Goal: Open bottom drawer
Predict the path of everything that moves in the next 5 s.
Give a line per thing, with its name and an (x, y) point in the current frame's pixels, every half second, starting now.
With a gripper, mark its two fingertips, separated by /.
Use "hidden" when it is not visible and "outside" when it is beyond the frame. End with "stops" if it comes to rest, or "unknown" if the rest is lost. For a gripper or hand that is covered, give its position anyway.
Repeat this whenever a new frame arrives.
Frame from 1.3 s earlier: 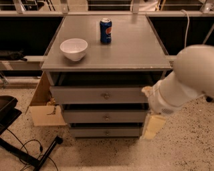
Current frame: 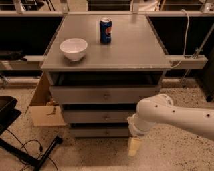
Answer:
white gripper with yellow fingers: (131, 156)/(127, 119) (134, 156)/(130, 122) (135, 150)/(132, 122) (135, 152)/(132, 124) (133, 156)/(129, 129) (131, 158)/(126, 132) (128, 154)/(124, 131) (125, 150)/(123, 129) (122, 145)/(121, 128) (122, 140)/(122, 132) (123, 140)/(123, 135)

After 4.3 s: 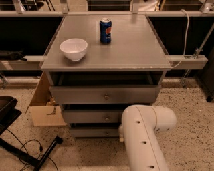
grey drawer with round knob: (107, 130) (107, 132) (107, 133) stops
white gripper with yellow fingers: (121, 141)/(122, 131) (123, 139)/(123, 134) (123, 142)/(123, 137) (123, 142)/(123, 137) (124, 143)/(124, 138) (124, 143)/(124, 138) (124, 144)/(124, 139) (125, 144)/(125, 139) (125, 145)/(125, 140) (125, 147)/(125, 138) (126, 149)/(125, 137)

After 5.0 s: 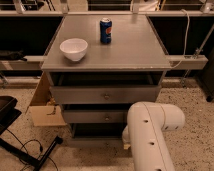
white gripper with yellow fingers: (126, 149)/(125, 137) (126, 154)/(125, 133) (124, 153)/(124, 135) (125, 151)/(124, 142) (125, 150)/(125, 145) (125, 151)/(125, 145) (126, 152)/(125, 146) (126, 152)/(125, 146) (126, 152)/(125, 146) (126, 160)/(125, 141) (125, 162)/(124, 139)

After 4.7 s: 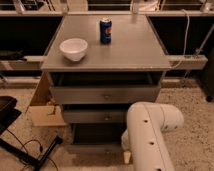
white gripper with yellow fingers: (126, 164)/(125, 139) (124, 162)/(123, 139) (122, 160)/(122, 142) (121, 158)/(121, 146) (120, 156)/(120, 151) (121, 156)/(121, 151) (121, 156)/(121, 151) (121, 156)/(121, 151) (121, 156)/(121, 151) (121, 156)/(121, 152) (120, 161)/(121, 147)

